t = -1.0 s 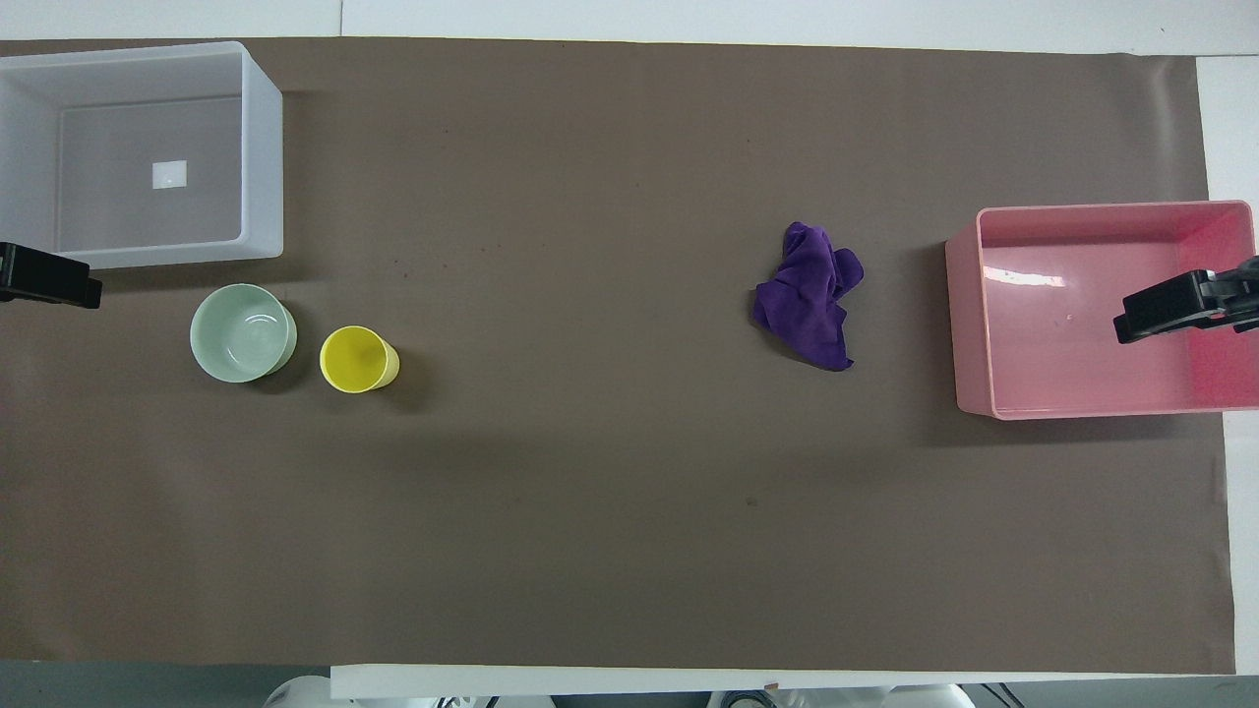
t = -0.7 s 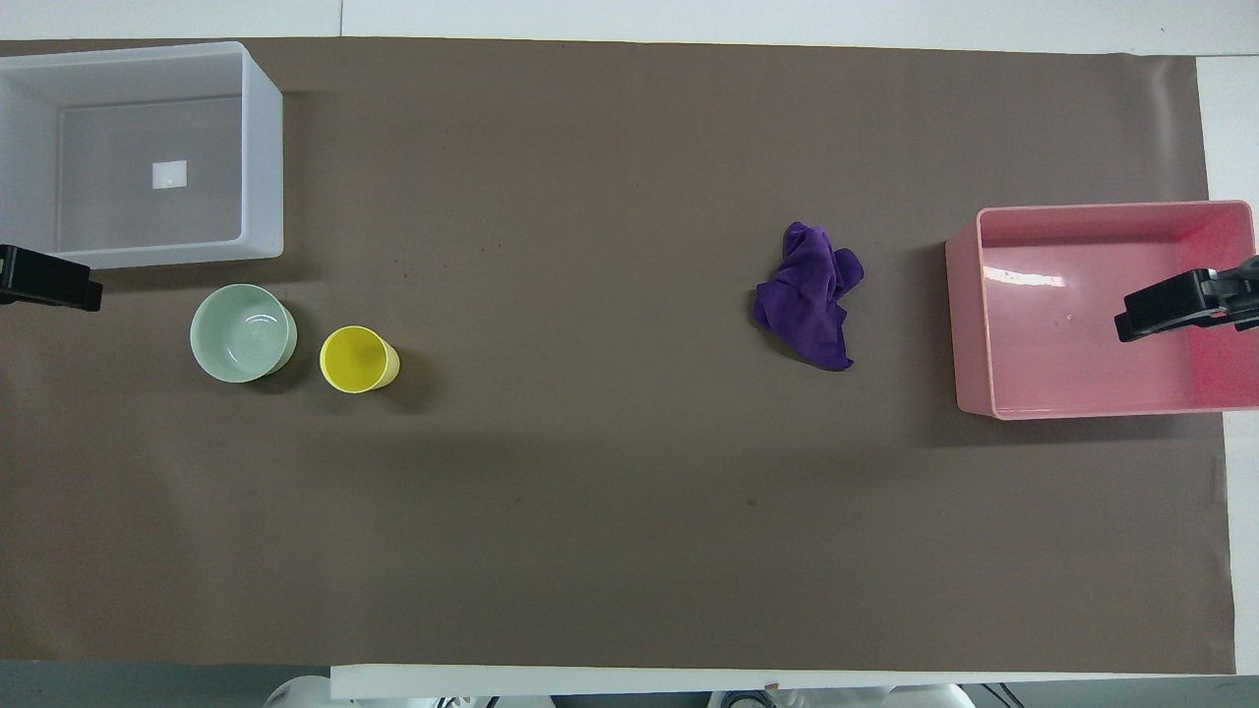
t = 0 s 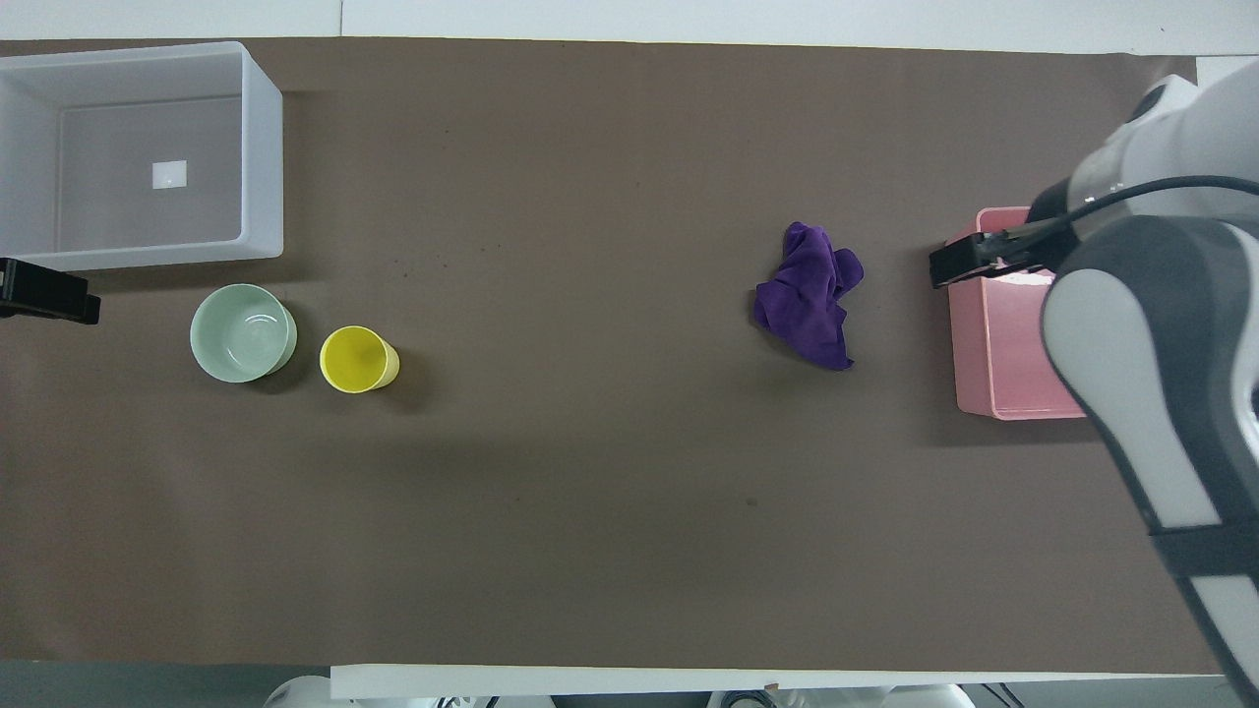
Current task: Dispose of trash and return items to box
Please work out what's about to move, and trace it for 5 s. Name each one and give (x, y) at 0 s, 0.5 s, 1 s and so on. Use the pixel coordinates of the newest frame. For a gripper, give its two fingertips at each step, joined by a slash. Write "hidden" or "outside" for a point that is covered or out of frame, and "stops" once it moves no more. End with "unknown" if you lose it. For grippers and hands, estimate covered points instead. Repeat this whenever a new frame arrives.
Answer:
pale green bowl: (242, 332) (242, 332) (242, 332) (227, 328) (165, 275) (134, 171) (176, 154) (184, 160) stops
purple cloth: (807, 297) (807, 297) (808, 296) (858, 279) (979, 272) (1096, 290) (1082, 319) (1052, 324) (1039, 326) stops
robot's left gripper: (79, 312)/outside (198, 344)/(112, 357) (224, 335)/(177, 346) (206, 338)/(202, 339) (89, 304)/(86, 305) (79, 163)/(76, 164) (145, 168)/(129, 176) (160, 211)/(78, 239) (316, 336)/(242, 354) (343, 363)/(275, 379) (326, 366)/(318, 368)
robot's right gripper: (1025, 264)/(940, 278) (848, 281)/(777, 291) (820, 297)/(787, 301) (860, 272)/(852, 273) (971, 266)/(962, 266) (1126, 287)/(1116, 287) (1078, 312)/(1069, 312) (1106, 295)/(1043, 300) (1090, 274)/(1010, 284) (1186, 299)/(1092, 310) (1235, 352)/(1133, 367)

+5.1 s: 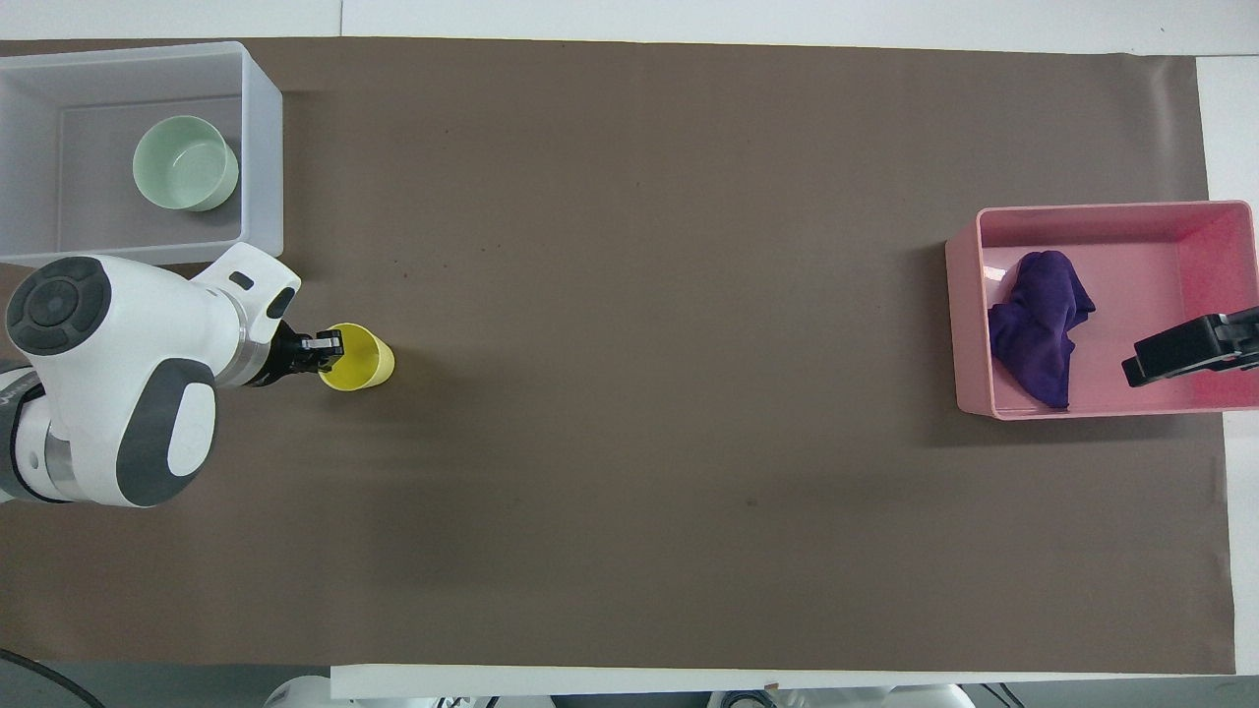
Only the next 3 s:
yellow cup: (354, 358) (237, 250) (87, 134) (158, 152) (167, 166) stops
robot's left gripper: (323, 364)/(320, 365) (181, 259)/(179, 259) (52, 152)/(51, 154) (124, 171)/(122, 172) (158, 163)/(102, 191) (95, 201)/outside (27, 279)/outside
robot's right gripper: (1235, 357)/(1133, 372) (1224, 362)/(1122, 379) (1221, 331)/(1118, 348) (1222, 318)/(1117, 330) stops

